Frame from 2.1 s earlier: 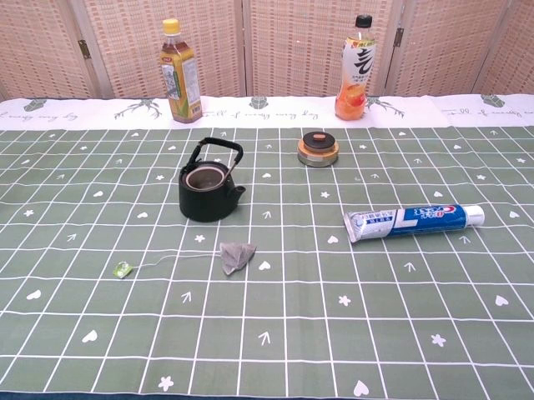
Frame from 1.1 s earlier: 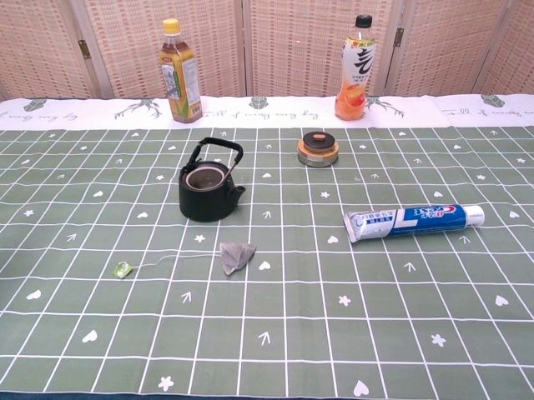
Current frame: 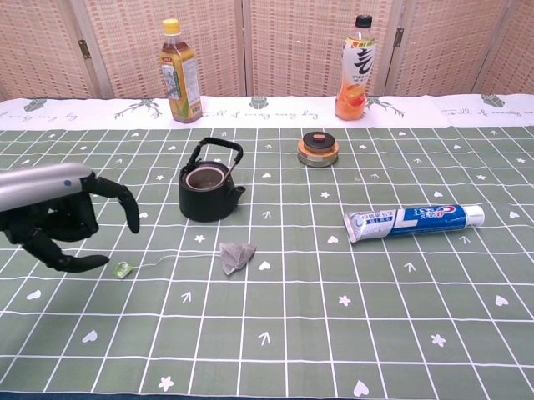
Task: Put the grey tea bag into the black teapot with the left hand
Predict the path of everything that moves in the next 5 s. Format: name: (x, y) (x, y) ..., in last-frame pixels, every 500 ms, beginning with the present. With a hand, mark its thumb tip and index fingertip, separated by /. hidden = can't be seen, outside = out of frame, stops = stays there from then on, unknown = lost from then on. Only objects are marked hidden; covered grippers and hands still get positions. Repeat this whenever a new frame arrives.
grey tea bag: (236, 257) (236, 257) (236, 257) (236, 257) (236, 257) (236, 257) (194, 245) (101, 173) (144, 153) (159, 132) (213, 160)
black and silver robot hand: (107, 259)/(135, 230) (125, 274)/(145, 251) (124, 277)/(139, 260) (121, 276)/(126, 263) (121, 273)/(112, 266) (117, 270)/(106, 265) (96, 196)/(83, 191) (74, 88)/(56, 82) (106, 33)/(87, 25) (148, 24)/(131, 17) (172, 41)/(157, 35)

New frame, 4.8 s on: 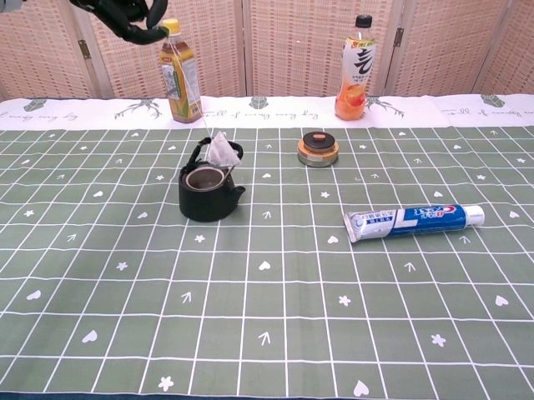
grey tea bag: (222, 152) (200, 171) (213, 169) (236, 167) (212, 172) (200, 175) stops
black and silver robot hand: (166, 32)/(151, 25) (181, 55)/(167, 49) (193, 62)/(179, 56) (186, 67)/(172, 60) (176, 72)/(162, 66) (174, 85)/(162, 78) (178, 165)/(165, 159) (189, 226)/(209, 155) (166, 217)/(201, 143) (139, 217)/(190, 154) (155, 213)/(204, 153)

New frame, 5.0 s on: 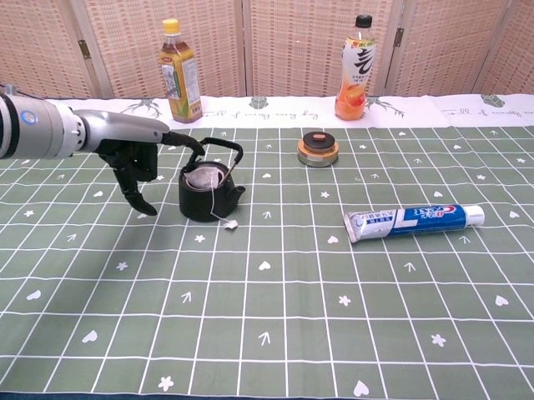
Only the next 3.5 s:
black and silver robot hand: (155, 213)/(204, 153) (158, 227)/(211, 164) (157, 235)/(210, 174) (161, 247)/(211, 183) (159, 233)/(211, 169) (75, 148)/(114, 62) outside outside

